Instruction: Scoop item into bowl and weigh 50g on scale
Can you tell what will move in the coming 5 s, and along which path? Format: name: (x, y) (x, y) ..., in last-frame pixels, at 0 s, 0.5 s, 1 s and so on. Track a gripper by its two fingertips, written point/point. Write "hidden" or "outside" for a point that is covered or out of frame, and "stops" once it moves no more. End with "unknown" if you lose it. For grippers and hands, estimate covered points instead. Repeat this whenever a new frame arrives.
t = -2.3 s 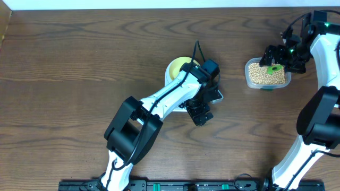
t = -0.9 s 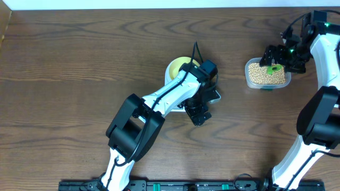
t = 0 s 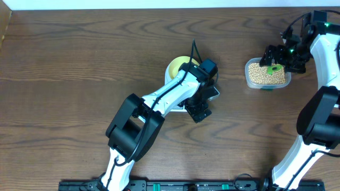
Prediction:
robot's left gripper: (188, 102)/(201, 121) (188, 103)/(200, 122) (189, 103)/(199, 122) (189, 103)/(199, 122) (189, 103)/(199, 122) (189, 102)/(200, 121) (189, 100)/(201, 120) (188, 101)/(200, 120) (184, 79)/(200, 100) (132, 48)/(156, 56) (85, 37)/(111, 36)

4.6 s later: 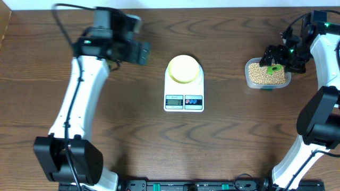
robot's left gripper: (120, 43)/(145, 49) (82, 38)/(108, 36) (95, 59)/(120, 56) (142, 78)/(166, 83) (165, 96)/(187, 105) (168, 92)/(189, 102) (167, 105)/(186, 118) (168, 96)/(189, 107) (163, 95)/(185, 103) stops

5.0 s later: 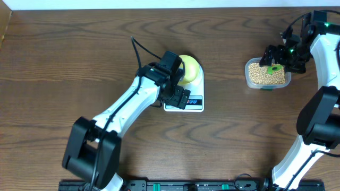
robot's left gripper: (163, 93)/(185, 102) (169, 94)/(191, 106) (164, 98)/(187, 109) stops
robot's right gripper: (261, 64)/(284, 69) (261, 64)/(284, 69) (261, 64)/(284, 69) (261, 64)/(284, 69) (261, 64)/(284, 69) (263, 64)/(287, 69) (264, 63)/(288, 68) (270, 66)/(280, 68) (270, 69)/(276, 70) (273, 69)/(273, 69) (273, 68)/(273, 68)

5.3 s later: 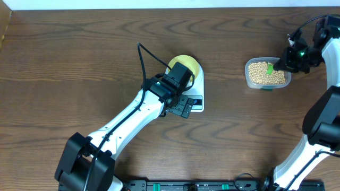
green plastic scoop: (272, 68) (270, 68) (274, 69) (279, 70) (279, 67) (279, 65) (277, 61) (274, 55) (264, 51) (241, 49) (214, 49)
robot's right gripper: (275, 67)/(275, 67) (274, 70)/(274, 70) (277, 68)/(277, 68) (289, 71)/(289, 71) (289, 70)/(289, 70) (289, 67)/(289, 67) (289, 65)/(289, 65) (289, 61)/(289, 61) (275, 56)/(275, 56) (251, 52)/(251, 52) (223, 49)/(223, 49)

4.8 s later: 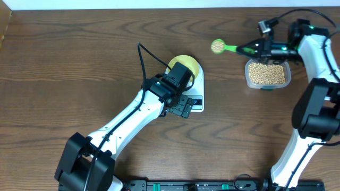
green plastic scoop: (225, 47) (203, 52) (200, 58) (194, 62) (198, 56) (197, 55) (194, 57) (191, 59) (189, 61) (191, 58) (207, 50)
robot's right gripper: (234, 50)/(234, 50) (214, 53)/(214, 53) (208, 59)/(208, 59) (201, 63)/(201, 63) (206, 58)/(206, 58) (203, 57)/(203, 57) (196, 62)/(196, 62) (197, 61)/(197, 61) (196, 62)/(196, 62) (195, 61)/(195, 61) (217, 46)/(217, 46)

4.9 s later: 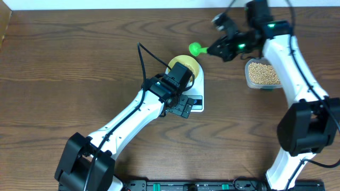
green plastic scoop: (200, 49) (235, 53) (263, 59) (270, 66) (268, 69) (268, 68) (275, 67) (279, 64) (277, 59) (275, 57) (263, 53)
robot's right gripper: (211, 49)/(211, 49) (251, 45)/(251, 45) (272, 62)/(272, 62) (275, 67)/(275, 67) (268, 71)/(268, 71) (272, 70)/(272, 70) (282, 69)/(282, 69) (288, 67)/(288, 67) (287, 64)/(287, 64) (287, 62)/(287, 62) (274, 58)/(274, 58)

